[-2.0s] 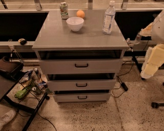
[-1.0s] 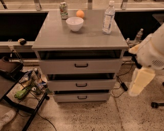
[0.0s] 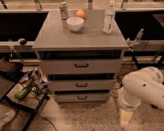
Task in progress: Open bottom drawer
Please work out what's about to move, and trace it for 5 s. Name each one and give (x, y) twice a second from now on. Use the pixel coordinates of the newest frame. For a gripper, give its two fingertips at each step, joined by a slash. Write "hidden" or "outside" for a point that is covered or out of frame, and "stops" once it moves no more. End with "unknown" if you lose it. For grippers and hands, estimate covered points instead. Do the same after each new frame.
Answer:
white gripper with yellow fingers: (123, 126)/(119, 92) (122, 128)/(118, 95) (121, 124)/(117, 95) (119, 120)/(117, 94) (117, 118)/(115, 94) (115, 116)/(113, 93) (108, 117)/(108, 95) (102, 115)/(103, 96) (99, 111)/(101, 94) (98, 108)/(100, 91) (98, 104)/(98, 91)

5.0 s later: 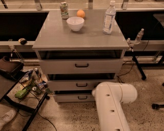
gray drawer with black handle: (82, 90) (82, 92) (82, 95) (82, 95) (82, 95) (82, 94) (82, 94) (82, 95) (82, 97) (82, 99) (82, 101)
white gripper with yellow fingers: (98, 104)/(98, 91) (98, 100)/(98, 96) (99, 104)/(99, 101) (99, 103)/(99, 101) (99, 103)/(99, 100) (99, 103)/(99, 100) (100, 105)/(99, 99) (103, 113)/(103, 98) (107, 115)/(106, 102) (107, 111)/(106, 105) (107, 112)/(106, 108)

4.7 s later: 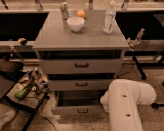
gray drawer with black handle: (82, 99) (82, 102) (82, 103) (82, 103) (82, 104) (82, 104) (82, 104) (82, 104) (82, 106) (82, 107) (82, 108)
white gripper with yellow fingers: (107, 110)/(106, 106) (107, 113)/(106, 110) (108, 114)/(107, 111) (108, 115)/(107, 111) (108, 117)/(107, 110) (108, 122)/(106, 107) (103, 128)/(102, 108) (99, 129)/(98, 111) (99, 126)/(98, 114) (99, 123)/(99, 117) (99, 122)/(99, 119)

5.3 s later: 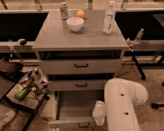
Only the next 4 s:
white gripper with yellow fingers: (100, 123)/(99, 120) (100, 123)/(99, 120) (100, 123)/(99, 120) (100, 123)/(99, 120) (100, 123)/(99, 120) (100, 125)/(99, 118) (100, 130)/(99, 114) (104, 130)/(102, 114) (112, 130)/(110, 118)

